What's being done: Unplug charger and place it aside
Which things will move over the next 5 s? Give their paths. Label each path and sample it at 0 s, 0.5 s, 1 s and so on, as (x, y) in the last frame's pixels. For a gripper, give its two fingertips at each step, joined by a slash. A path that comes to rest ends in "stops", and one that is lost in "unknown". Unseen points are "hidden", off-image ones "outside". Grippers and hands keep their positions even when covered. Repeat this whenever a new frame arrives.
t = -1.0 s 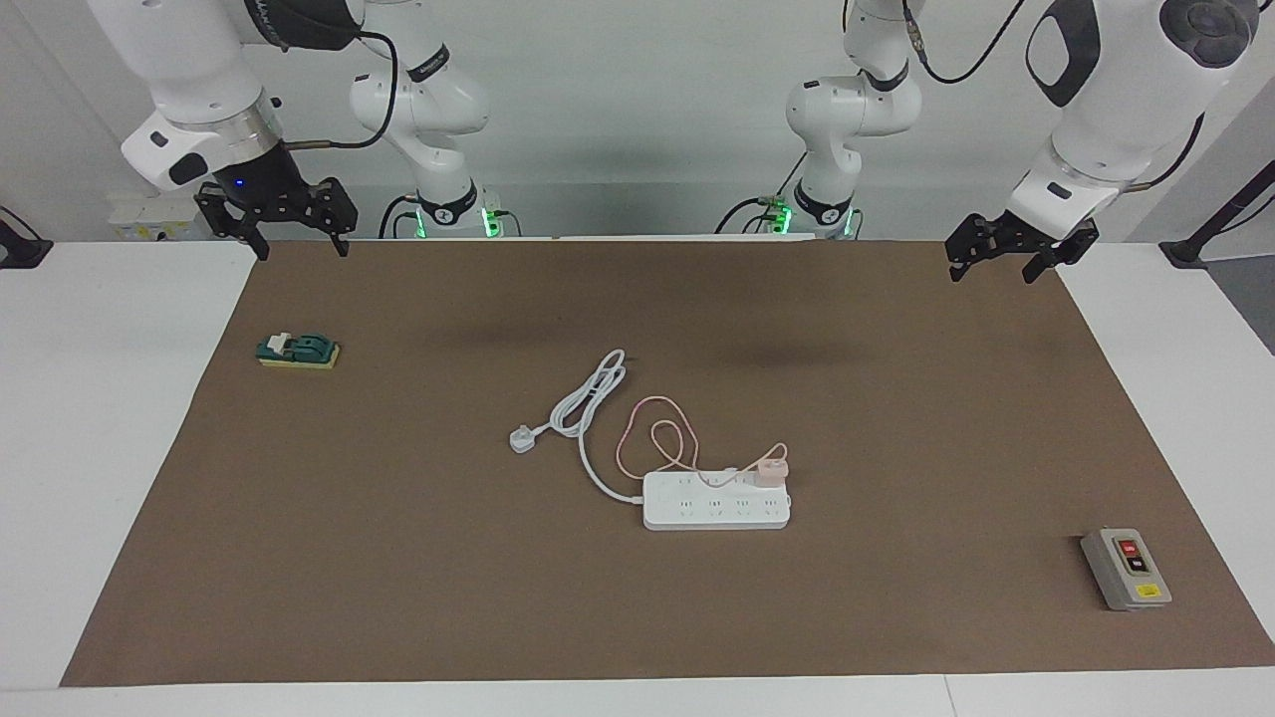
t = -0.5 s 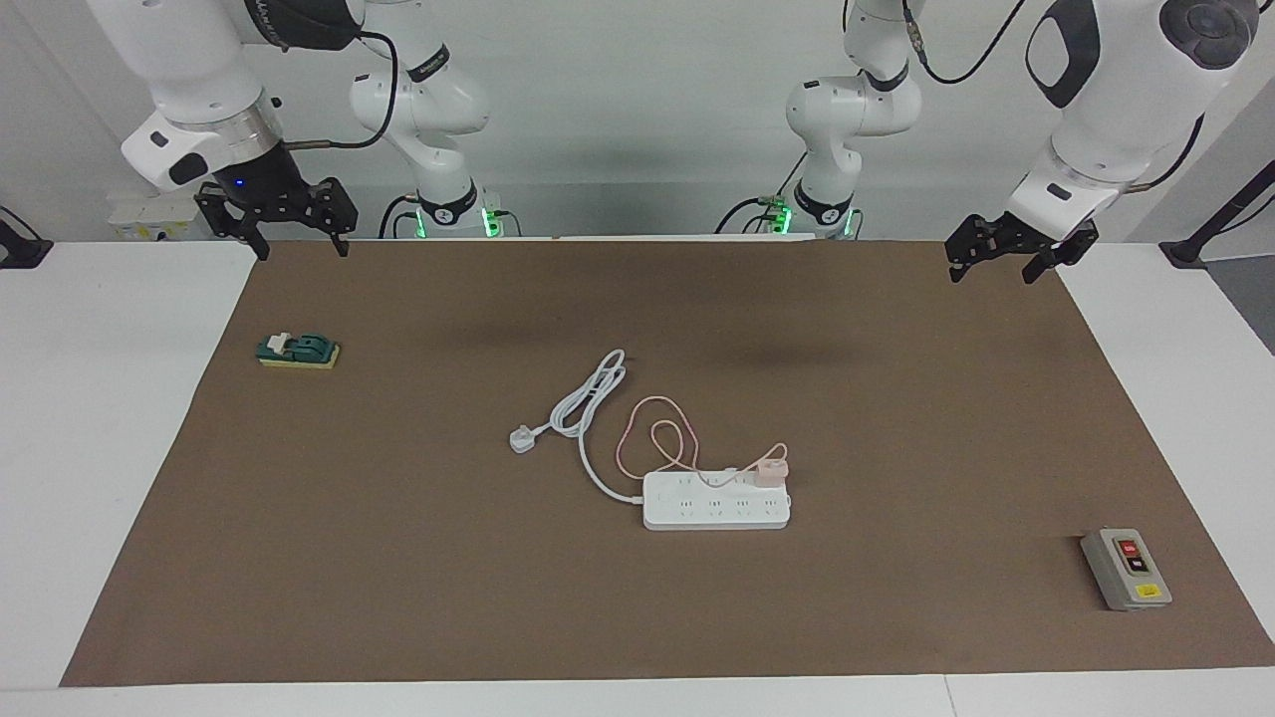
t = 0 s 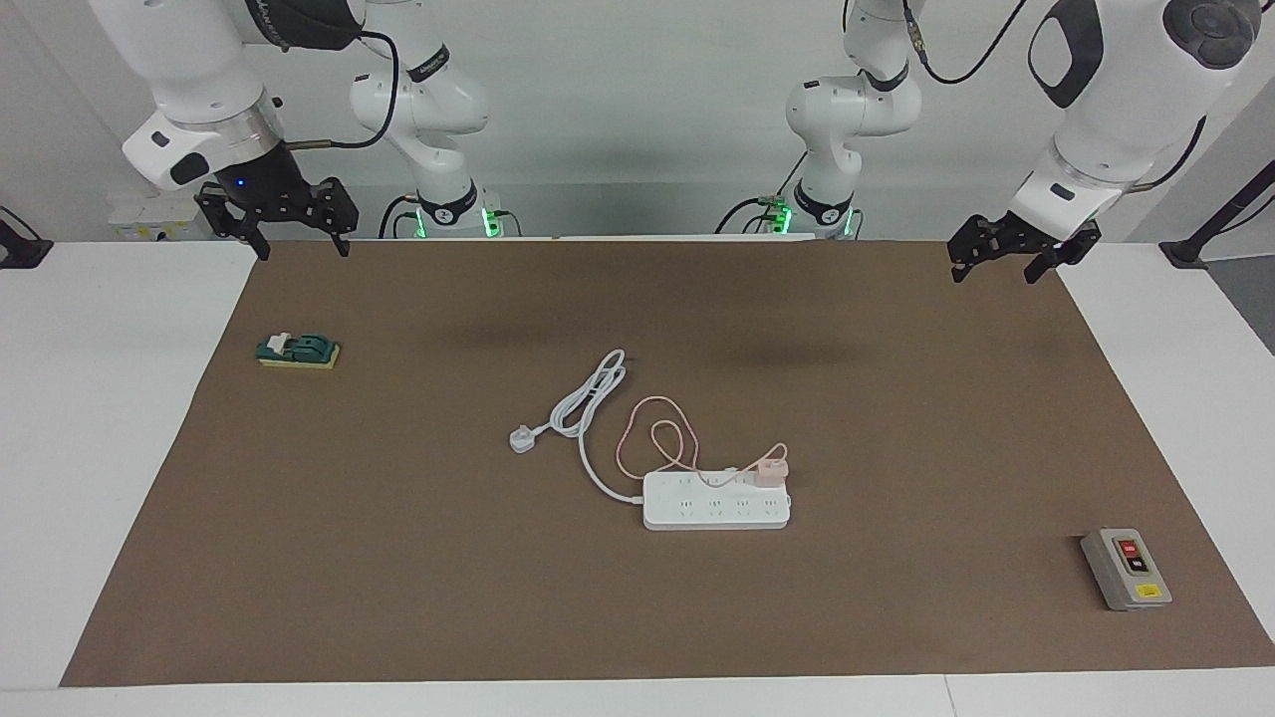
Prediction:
robot's left gripper: (963, 276)/(1030, 276) (962, 287)/(1020, 272) (952, 325)/(978, 285) (891, 395)/(892, 342) (857, 462)/(843, 406) (825, 501)/(807, 447) (797, 503)/(783, 450) (785, 500)/(772, 448) (784, 497)/(774, 457) (779, 486)/(775, 468) (780, 486)/(775, 468)
robot's right gripper: (274, 255)/(347, 251) (354, 263)/(420, 271) (469, 324)/(519, 346) (559, 378)/(595, 414) (624, 422)/(647, 467) (656, 459)/(672, 510) (667, 471)/(683, 522) stops

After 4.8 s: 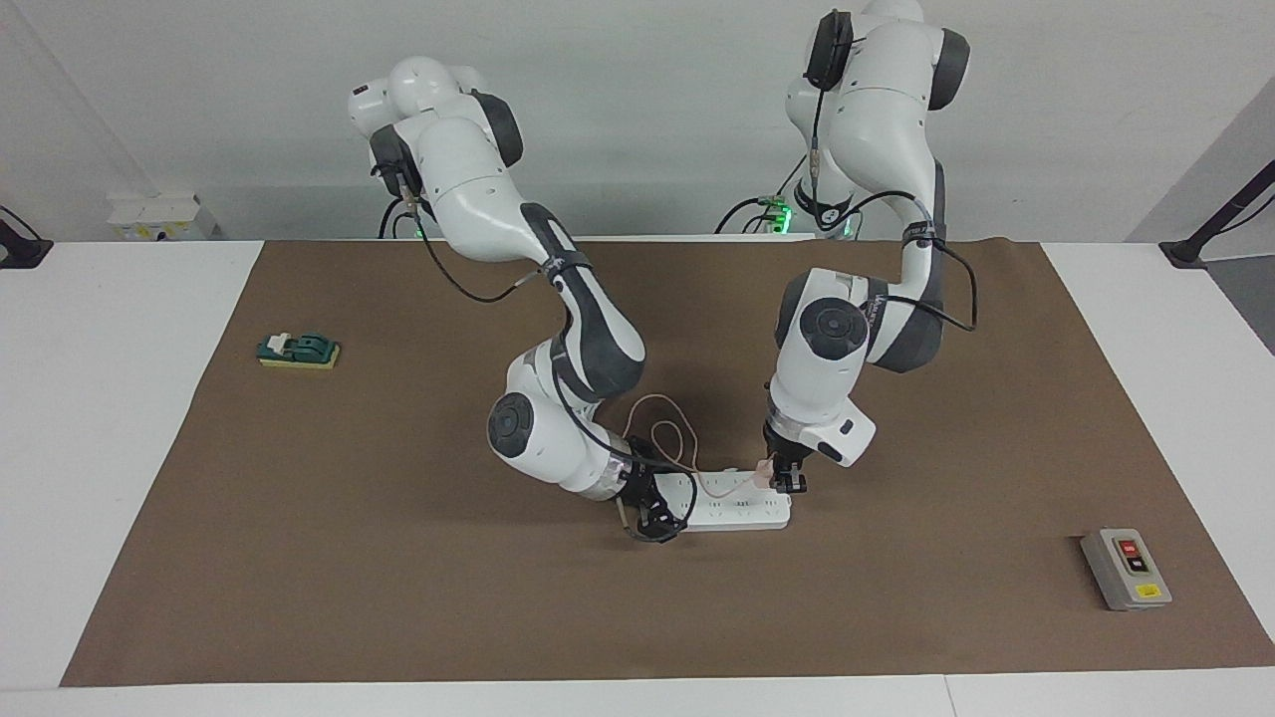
pink charger with cable: (771, 472) (815, 455) (895, 410) (1012, 365) (1050, 361) (976, 398) (950, 388) stops
robot's left gripper: (779, 486)/(775, 469) (793, 480)/(789, 461) (911, 418)/(906, 398) (1040, 369)/(1040, 351) (1093, 357)/(1098, 342) (1024, 378)/(1034, 359) (1002, 367)/(1034, 336) (978, 286)/(1033, 272) (963, 253)/(1027, 251) (961, 262)/(1027, 264) (944, 286)/(1009, 288)
robot's right gripper: (668, 476)/(682, 525) (668, 476)/(682, 525) (667, 476)/(682, 527) (649, 469)/(663, 522) (584, 420)/(607, 471) (412, 362)/(465, 390) (281, 330)/(355, 333) (251, 289)/(330, 286) (243, 257)/(317, 253) (250, 268)/(325, 265) (260, 264)/(335, 262)

